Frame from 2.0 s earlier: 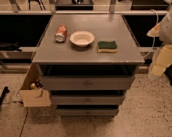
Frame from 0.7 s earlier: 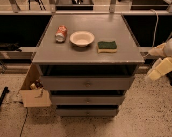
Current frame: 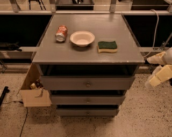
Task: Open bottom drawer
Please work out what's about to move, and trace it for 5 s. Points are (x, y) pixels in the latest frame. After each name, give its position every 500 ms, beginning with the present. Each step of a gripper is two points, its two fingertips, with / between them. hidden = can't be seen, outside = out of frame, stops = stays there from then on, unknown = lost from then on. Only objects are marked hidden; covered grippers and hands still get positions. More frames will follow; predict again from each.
robot gripper: (147, 86)/(148, 60) (151, 84)/(154, 60) (149, 88)/(157, 66) (141, 93)/(151, 74) (133, 98)/(144, 81) (125, 102)/(137, 88) (117, 108)/(130, 95) (115, 108)/(128, 97) (110, 109)/(123, 97) (104, 111)/(116, 102) (100, 111)/(111, 105)

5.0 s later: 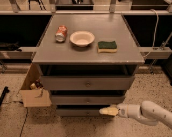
robot gripper: (100, 111)/(111, 105) (100, 113)/(111, 106) (102, 115)/(112, 105) (102, 116)/(112, 103) (100, 118)/(111, 105) (98, 121)/(110, 108) (96, 124)/(108, 112) (92, 125)/(107, 117) (92, 124)/(108, 118) (93, 123)/(109, 116) (94, 121)/(111, 112)

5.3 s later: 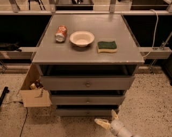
robot gripper: (95, 120)/(113, 110) (94, 120)/(112, 110) (96, 116)/(115, 104) (98, 112)/(117, 100) (97, 113)/(116, 101) (96, 117)/(115, 104) (95, 119)/(114, 106) (95, 118)/(115, 107) (99, 118)/(118, 107) (101, 118)/(121, 108) (101, 117)/(119, 107)

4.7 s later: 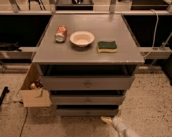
robot gripper: (101, 118)/(121, 108) (100, 117)/(118, 107) (100, 117)/(117, 106) (101, 117)/(117, 106) (101, 117)/(117, 105) (102, 119)/(117, 106) (103, 121)/(117, 106) (101, 121)/(115, 106) (99, 121)/(112, 106) (97, 121)/(110, 106) (98, 117)/(112, 104)

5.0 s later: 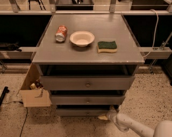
robot gripper: (98, 117)/(112, 104) (99, 115)/(113, 103) (99, 115)/(112, 103) (99, 116)/(111, 103) (100, 113)/(108, 105) (102, 113)/(107, 107) (105, 113)/(107, 110) (106, 124)/(108, 121) (106, 127)/(108, 125) (105, 128)/(110, 121) (101, 132)/(114, 115)

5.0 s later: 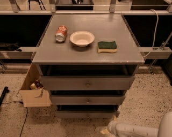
robot gripper: (101, 132)/(114, 115) (100, 130)/(113, 113) (100, 128)/(112, 111) (100, 126)/(111, 108) (99, 125)/(110, 107) (99, 124)/(109, 107) (99, 122)/(108, 108) (102, 118)/(107, 108) (102, 118)/(107, 109) stops

